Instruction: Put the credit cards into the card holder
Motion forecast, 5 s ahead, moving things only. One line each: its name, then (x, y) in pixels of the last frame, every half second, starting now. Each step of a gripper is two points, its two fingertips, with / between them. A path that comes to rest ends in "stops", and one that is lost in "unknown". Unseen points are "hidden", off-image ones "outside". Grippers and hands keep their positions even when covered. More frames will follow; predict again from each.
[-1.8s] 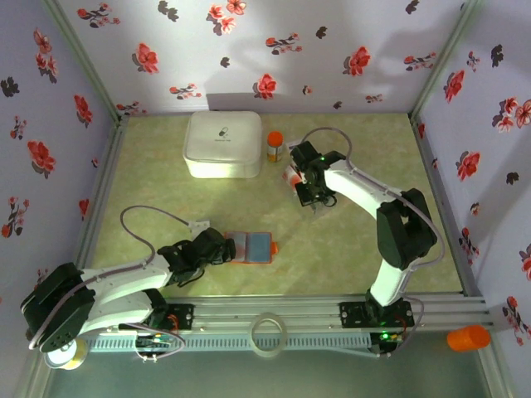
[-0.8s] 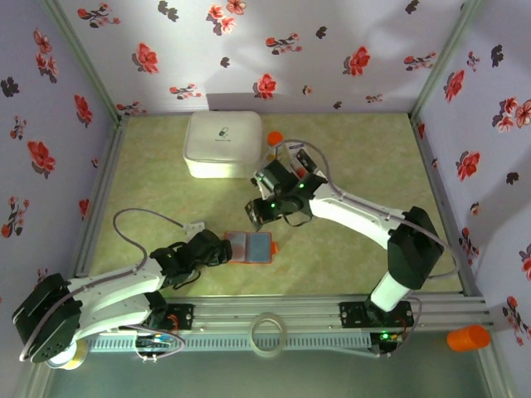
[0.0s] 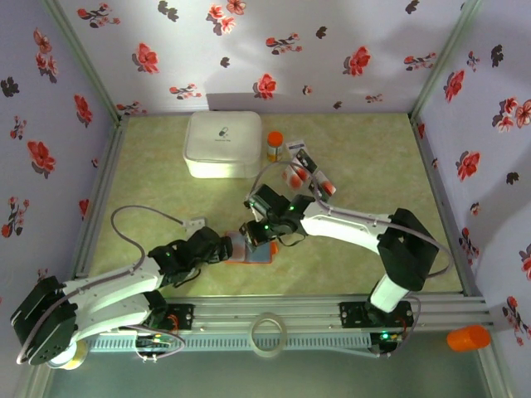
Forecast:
black credit card: (248, 236) (245, 241) (247, 238) (250, 235) (253, 238) (248, 236) (248, 239) (248, 242) (247, 244) (248, 248) (248, 249)
robot's left gripper: (197, 247)/(226, 242) (197, 248)/(226, 245) (199, 250)/(228, 249) (199, 251)/(228, 250) (196, 253)/(225, 252) stops
robot's right gripper: (253, 237)/(253, 237) (250, 240)/(251, 240) (250, 240)/(251, 240) (255, 233)/(256, 233) (260, 238)/(260, 238) (253, 238)/(254, 238) (254, 241)/(255, 241) (255, 243)/(256, 243) (254, 246)/(254, 246) (257, 251)/(257, 251) (257, 250)/(257, 251)

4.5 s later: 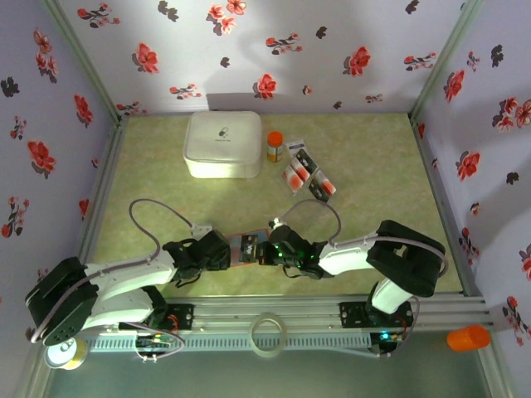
black credit card: (248, 248) (248, 249) (246, 248) (241, 249) (241, 249) (237, 249) (237, 248) (237, 248) (236, 248) stops
robot's left gripper: (194, 255)/(223, 254) (194, 255)/(223, 254) (194, 255)/(223, 254) (194, 254)/(224, 254) (194, 254)/(224, 254) (194, 254)/(223, 253) (189, 254)/(219, 250) (190, 254)/(219, 250) (190, 252)/(220, 249) (190, 251)/(219, 247) (184, 248)/(214, 243)
robot's right gripper: (257, 251)/(257, 251) (257, 251)/(257, 251) (254, 250)/(254, 250) (248, 251)/(254, 251) (248, 244)/(249, 244) (245, 246)/(245, 246) (243, 245)/(245, 245) (247, 245)/(248, 245) (244, 249)/(245, 249) (242, 248)/(243, 248) (246, 238)/(247, 237)

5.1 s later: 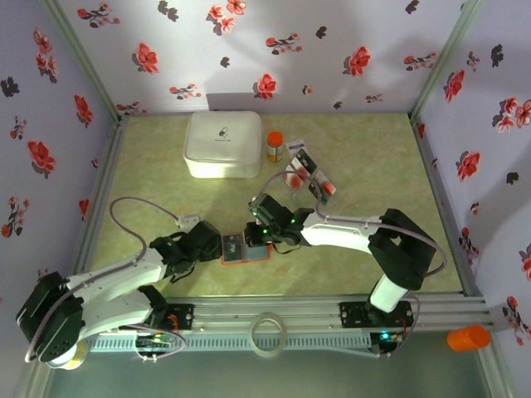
robot's left gripper: (183, 248)/(213, 243) (191, 237)/(222, 234) (206, 240)/(235, 240) (212, 243)/(242, 242) (215, 242)/(245, 242) (215, 244)/(245, 244) (214, 245)/(243, 245) (214, 245)/(244, 245) (215, 246)/(244, 246) (216, 247)/(239, 247) (216, 247)/(239, 247)
robot's right gripper: (248, 237)/(249, 237) (259, 235)/(262, 235) (263, 231)/(266, 231) (259, 233)/(261, 232) (254, 236)/(255, 236) (252, 236)/(253, 236) (255, 231)/(256, 231) (254, 235)/(254, 235) (251, 235)/(251, 235) (249, 234)/(252, 234) (250, 234)/(256, 234)

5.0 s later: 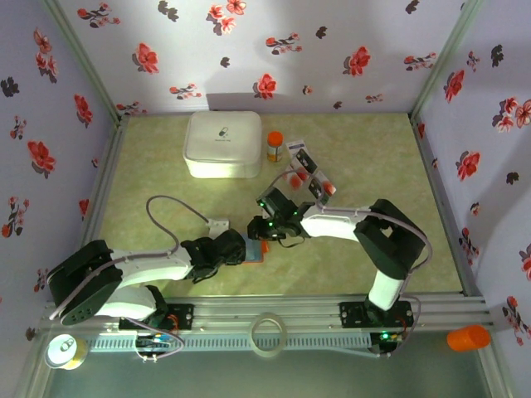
orange card holder: (240, 248) (240, 248) (238, 249) (237, 249) (236, 247) (236, 247) (237, 248) (237, 248) (238, 248) (245, 248) (259, 248)
black credit card: hidden hidden (224, 250) (223, 250) (223, 250) (223, 249) (223, 249) (223, 249) (224, 248) (231, 248) (245, 248)
robot's left gripper: (216, 247)/(239, 247) (216, 247)/(239, 247) (212, 243)/(241, 242) (191, 242)/(221, 238) (182, 241)/(211, 234) (181, 245)/(210, 238) (188, 245)/(217, 239) (193, 244)/(222, 239) (196, 244)/(225, 239) stops
robot's right gripper: (250, 234)/(256, 234) (244, 235)/(250, 236) (242, 233)/(248, 234) (222, 230)/(230, 232) (217, 242)/(225, 243) (220, 235)/(227, 236) (248, 229)/(260, 229) (261, 239)/(274, 236) (268, 239)/(269, 239) (276, 240)/(276, 240) (290, 237)/(295, 237)

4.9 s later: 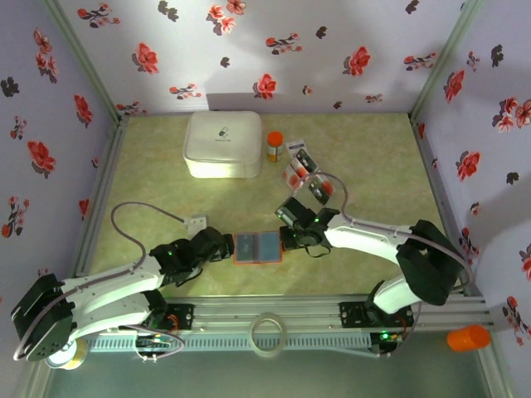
black credit card: (319, 192) hidden hidden (319, 192) (319, 192) (318, 192) (315, 192) (309, 186) (290, 199) (265, 222) (259, 230)
robot's left gripper: (198, 244)/(226, 239) (199, 241)/(228, 237) (199, 235)/(228, 231) stops
robot's right gripper: (290, 239)/(290, 239) (294, 209)/(322, 208) (317, 183)/(350, 183) (314, 182)/(333, 178) (322, 187)/(329, 185) (321, 190)/(326, 188) (318, 190)/(319, 190) (314, 183)/(315, 182) (291, 198)/(291, 198) (271, 224)/(272, 224) (263, 230)/(264, 230)

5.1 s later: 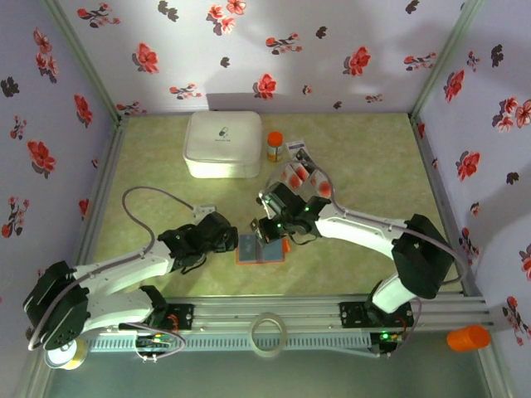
robot's left gripper: (201, 235)/(231, 233) (204, 238)/(234, 238) (206, 242)/(235, 244) (212, 242)/(241, 245) (212, 246)/(241, 249) (213, 248)/(242, 250) (213, 249)/(241, 251) (212, 249)/(241, 251) (211, 249)/(240, 251) (210, 253)/(239, 255) (208, 255)/(237, 256)

